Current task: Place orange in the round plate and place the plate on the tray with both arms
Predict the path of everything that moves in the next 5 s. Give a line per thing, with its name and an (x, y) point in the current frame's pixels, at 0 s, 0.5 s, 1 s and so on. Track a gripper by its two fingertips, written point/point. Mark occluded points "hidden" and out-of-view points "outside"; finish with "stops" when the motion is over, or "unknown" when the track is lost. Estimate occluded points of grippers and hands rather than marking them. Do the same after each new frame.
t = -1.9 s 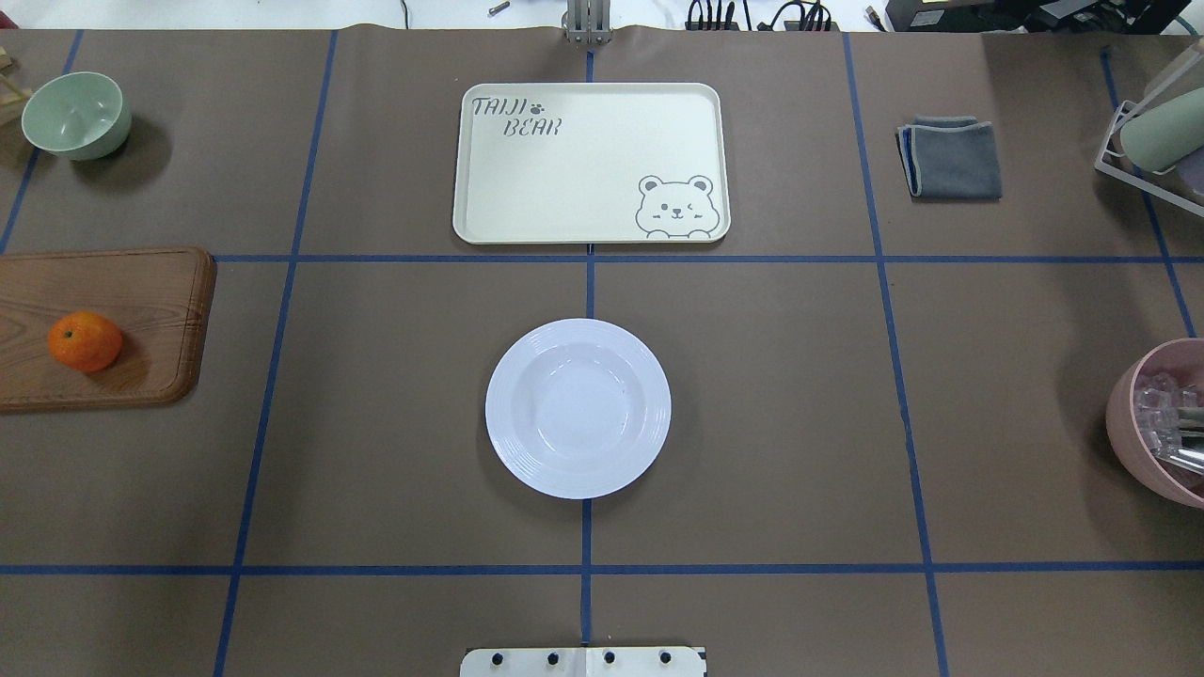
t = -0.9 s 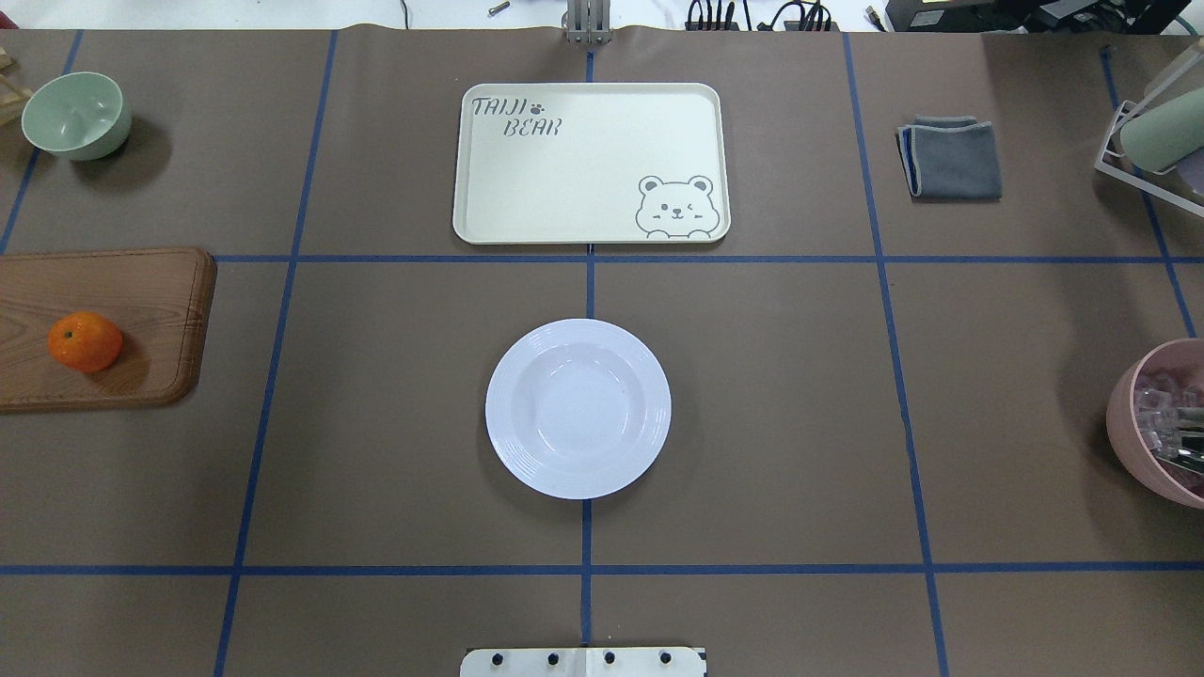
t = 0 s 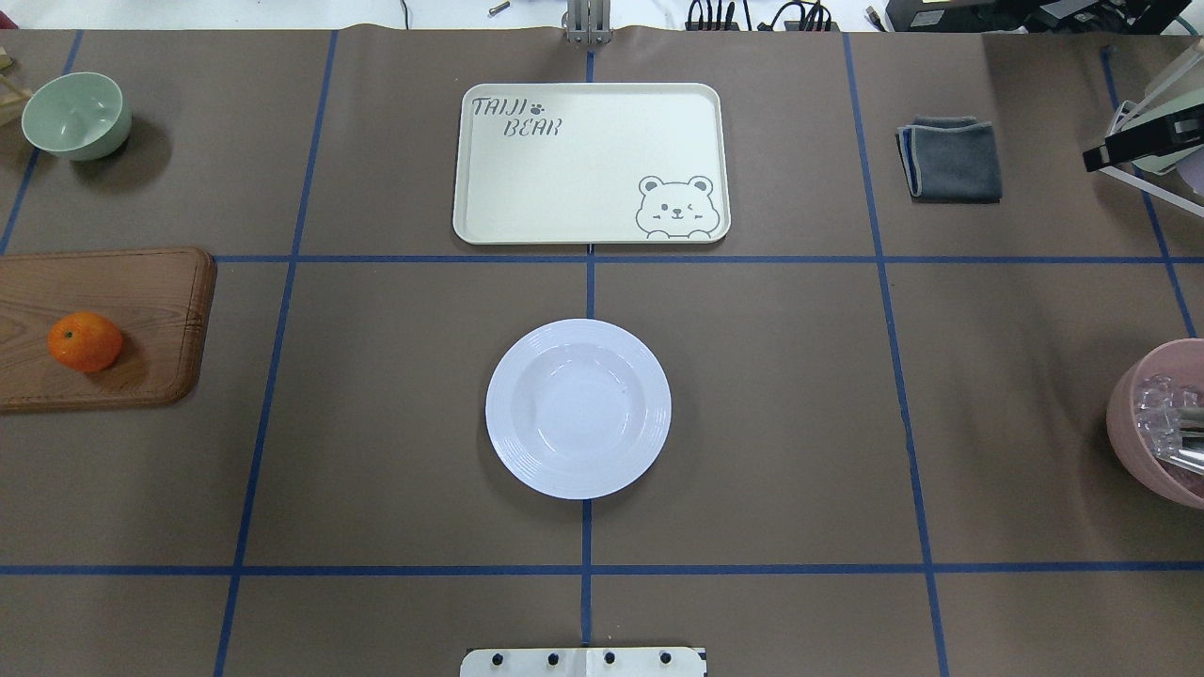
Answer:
orange: (85, 342) (85, 342) (87, 342) (91, 342) (104, 331) (148, 296) (257, 250) (405, 300) (519, 340) hidden hidden
robot's left gripper: outside (43, 270)/(102, 282) (64, 311)/(123, 326) (82, 343)/(139, 359) (99, 344)/(142, 356) (145, 304)/(188, 314) (257, 265)/(302, 266) (412, 294)/(465, 291) (523, 367)/(579, 363) (562, 396)/(616, 392) (548, 403)/(617, 400)
robot's right gripper: (1064, 164)/(1131, 152) (950, 199)/(1018, 205) (926, 216)/(994, 221) (923, 221)/(991, 225) (923, 221)/(992, 225) (922, 221)/(990, 225) (915, 223)/(984, 227) (909, 228)/(977, 231) (902, 233)/(970, 235) stops

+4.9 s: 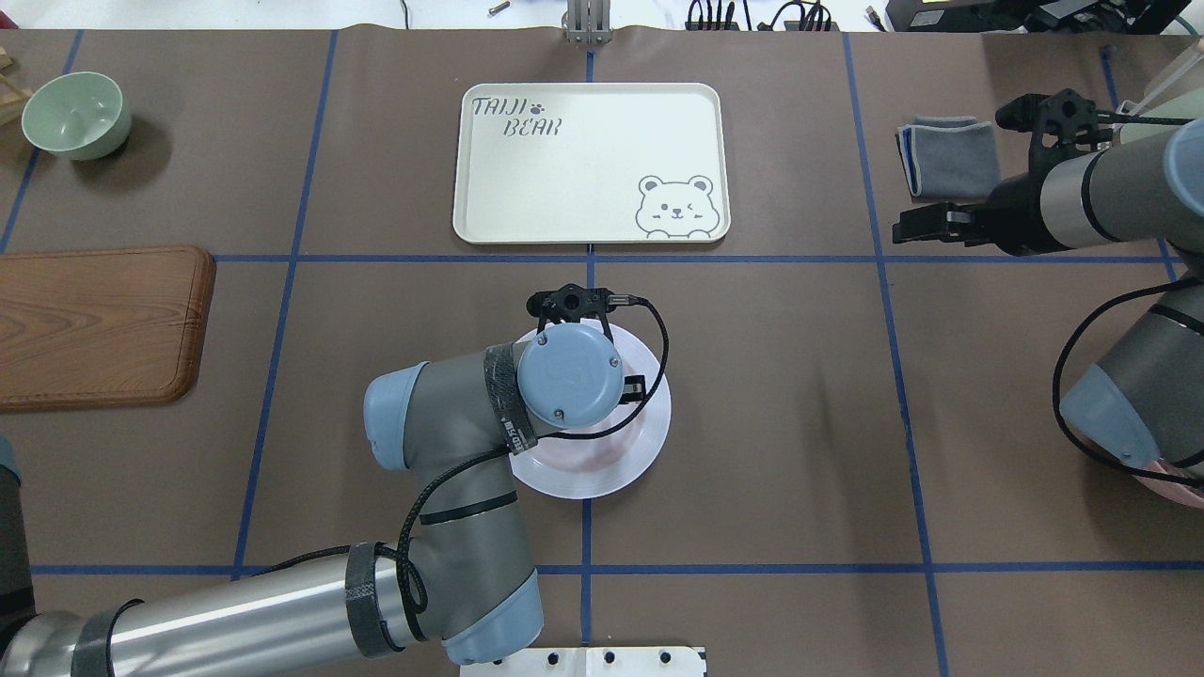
orange: hidden hidden hidden (574, 395) (574, 395) (574, 395) (574, 395) (573, 394) (570, 392) (563, 385) (551, 362)
white round plate: (578, 408) (578, 408) (578, 408) (578, 408) (578, 408) (578, 408) (578, 408) (576, 407) (572, 404) (566, 399) (559, 376)
robot's left gripper: (549, 403)/(619, 400) (528, 374)/(601, 371) (372, 262)/(449, 272) (146, 166)/(220, 197) outside outside outside outside stops
robot's right gripper: (897, 236)/(965, 237) (882, 222)/(949, 234) (804, 227)/(866, 255) (732, 268)/(783, 315) (694, 305)/(741, 355) (665, 375)/(709, 424) (636, 433)/(673, 472) (629, 442)/(651, 465) (630, 438)/(649, 458) (618, 427)/(640, 450) (620, 423)/(631, 435)

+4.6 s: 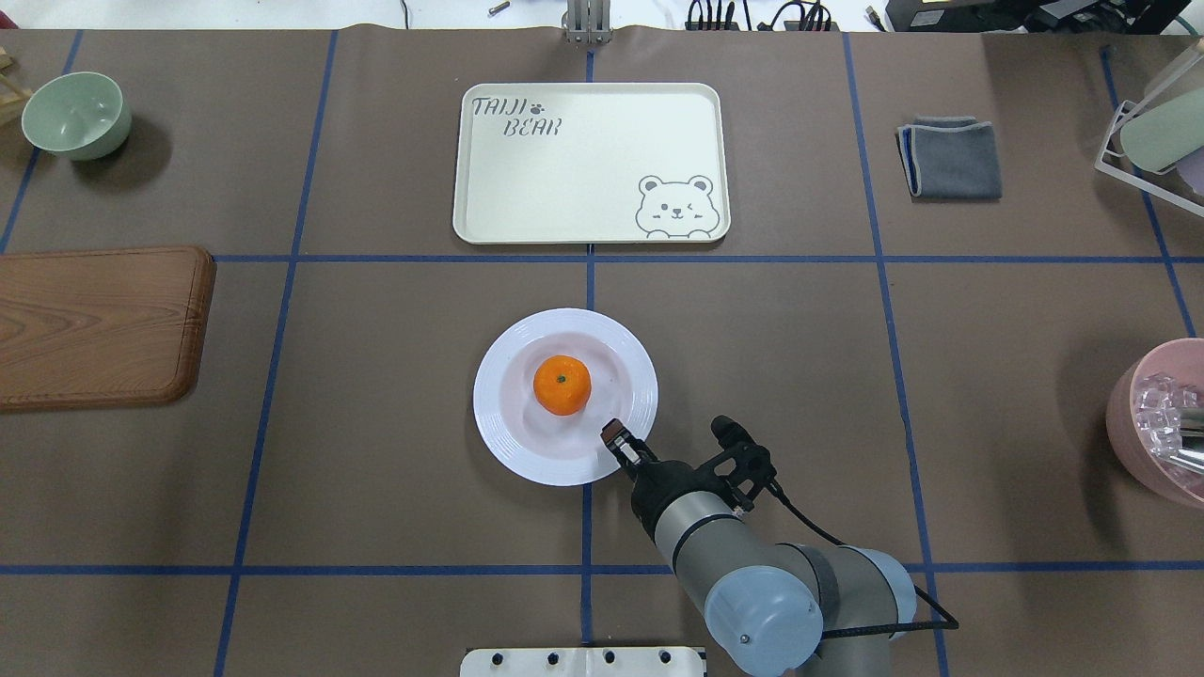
orange: (561, 384) (549, 356) (537, 329) (529, 295) (546, 219) (564, 143) (575, 112) (582, 122) stops
white round plate: (564, 397) (557, 371) (550, 344) (545, 312) (559, 234) (573, 156) (581, 127) (583, 138) stops
robot's right gripper: (616, 424)/(636, 446) (621, 420)/(629, 429) (617, 374)/(619, 377) (610, 333)/(612, 336) (624, 245)/(625, 248) (629, 165)/(629, 169) (626, 140)/(627, 144) (616, 131)/(626, 160) (618, 144)/(663, 194) (718, 150)/(784, 173) (915, 118)/(995, 111)

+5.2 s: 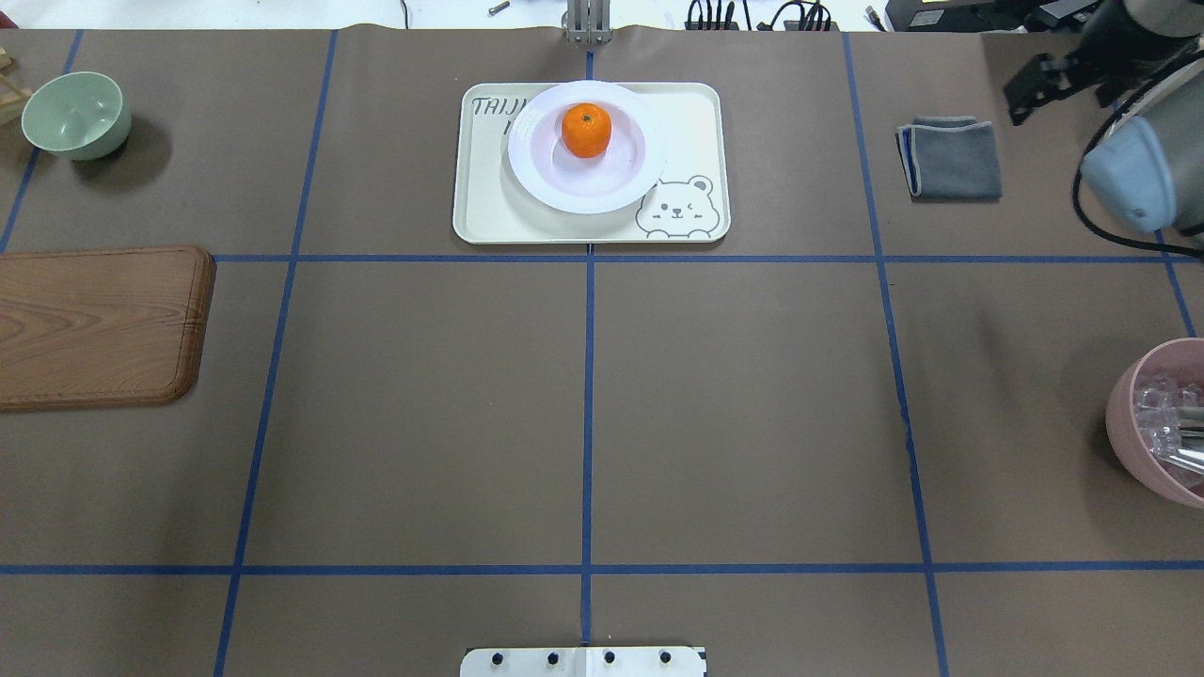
robot's right gripper: (1004, 118)/(1087, 101) outside outside outside outside outside outside outside outside stops

